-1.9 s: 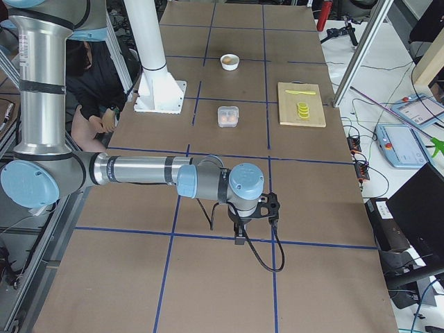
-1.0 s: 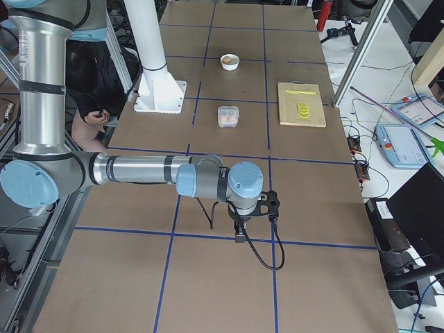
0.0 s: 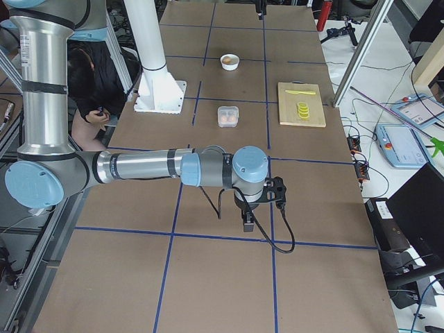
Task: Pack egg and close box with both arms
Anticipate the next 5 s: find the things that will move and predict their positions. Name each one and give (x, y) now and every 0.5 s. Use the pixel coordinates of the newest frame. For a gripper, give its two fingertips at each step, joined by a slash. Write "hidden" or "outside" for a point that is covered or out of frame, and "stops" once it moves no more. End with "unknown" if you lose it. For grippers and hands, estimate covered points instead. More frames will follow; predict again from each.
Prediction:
robot's left gripper: (265, 14)/(261, 19) (245, 28)/(246, 32) (230, 46)/(234, 52) (229, 52)/(233, 58) (228, 54)/(231, 60) (227, 56)/(230, 62) (227, 57)/(230, 63) (227, 57)/(230, 64) (227, 58)/(230, 65) (228, 60)/(229, 64) (230, 53)/(231, 57)

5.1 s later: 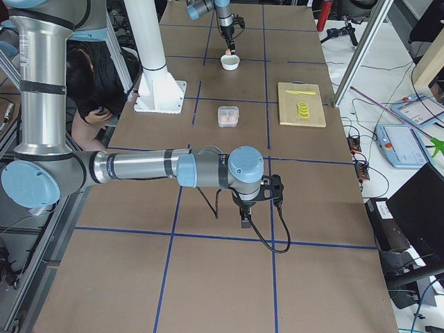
brown egg: (229, 52) (231, 66) (234, 79) (233, 91) (230, 101) (227, 107) (226, 110) (225, 112) hidden hidden hidden
robot's left gripper: (230, 51)/(232, 54) (239, 54)/(242, 57) (241, 74)/(243, 76) (235, 93)/(234, 94) (232, 102)/(230, 104) (230, 106)/(228, 108) (230, 104)/(226, 108) (232, 99)/(228, 102) (244, 81)/(239, 86) (253, 56)/(248, 63) (266, 25)/(260, 32)
robot's right gripper: (244, 197)/(245, 222) (244, 194)/(245, 219) (244, 193)/(245, 219) (245, 193)/(246, 218) (245, 192)/(247, 217) (245, 192)/(247, 217) (245, 192)/(247, 217) (245, 191)/(247, 216) (248, 177)/(248, 200) (250, 151)/(248, 170) (238, 139)/(237, 150)

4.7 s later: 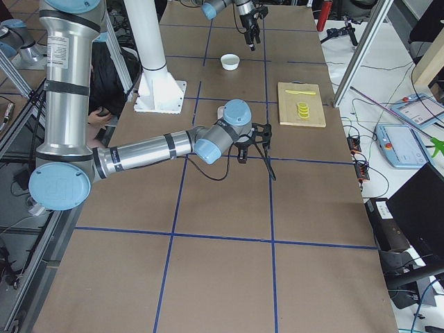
robot's left gripper: (258, 44)/(253, 51) (269, 15)/(263, 23) outside/(268, 5) outside/(269, 1) outside/(269, 2) outside/(266, 6) outside/(263, 8) outside outside outside outside
robot's right gripper: (246, 143)/(244, 161) (232, 140)/(231, 143) (225, 129)/(225, 129) (226, 110)/(226, 110) (226, 93)/(226, 93) (230, 75)/(230, 82) (246, 72)/(244, 89) (257, 102)/(260, 117) (250, 153)/(259, 170) (236, 202)/(242, 226) (234, 210)/(237, 235)

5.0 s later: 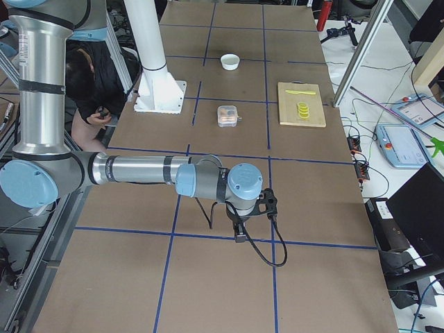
robot's left gripper: outside outside/(250, 1) outside/(249, 2) outside outside stops

